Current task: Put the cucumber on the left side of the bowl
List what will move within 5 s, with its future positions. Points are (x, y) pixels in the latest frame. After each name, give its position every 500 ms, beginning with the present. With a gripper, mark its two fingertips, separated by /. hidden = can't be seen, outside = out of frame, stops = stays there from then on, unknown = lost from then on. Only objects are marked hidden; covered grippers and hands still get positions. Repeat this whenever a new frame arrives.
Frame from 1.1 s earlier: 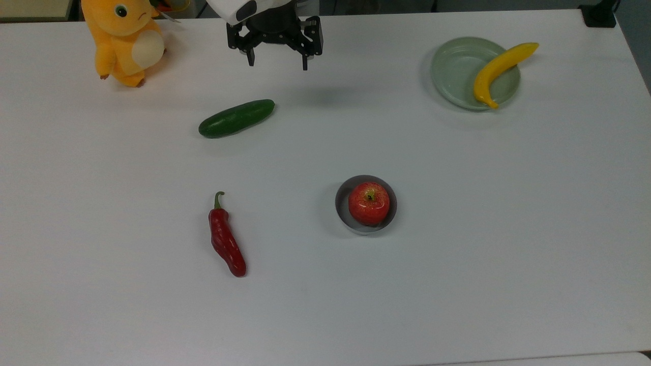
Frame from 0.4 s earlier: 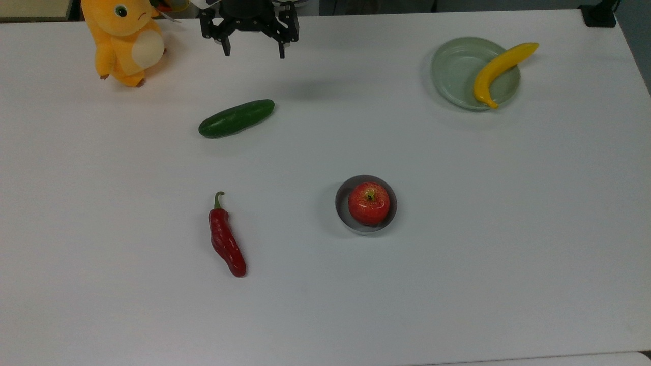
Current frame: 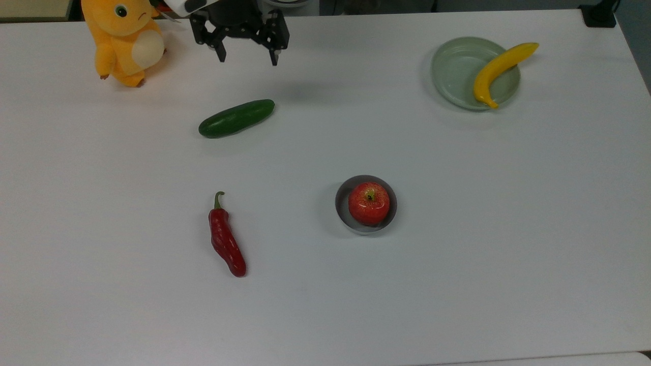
green cucumber: (237, 119) (237, 119) (237, 119) (237, 120) (238, 122) (244, 124) (269, 134) (351, 153) (393, 169) (403, 179) (406, 183)
gripper: (225, 61)/(272, 64) (212, 90)/(244, 111) (210, 84)/(232, 111) (216, 115)/(236, 141) (222, 126)/(236, 142) (225, 131)/(239, 143) (251, 142)/(269, 152) (337, 161)/(361, 165) (383, 182)/(408, 182) (394, 192)/(418, 191) (397, 195)/(421, 194)

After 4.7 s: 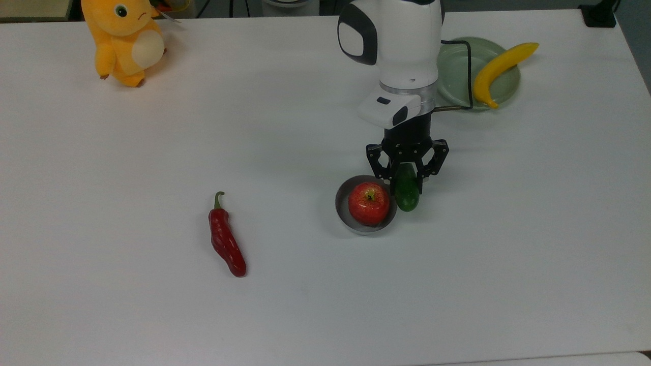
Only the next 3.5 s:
green cucumber: (405, 182) (407, 185) (408, 191) (413, 197) (416, 196) (415, 196) stops
gripper: (395, 194)/(419, 193) (400, 197)/(424, 195) (399, 199)/(423, 197) (388, 196)/(434, 191) (393, 194)/(442, 188) (377, 123)/(430, 121) (301, 58)/(354, 63) (265, 70)/(313, 78)

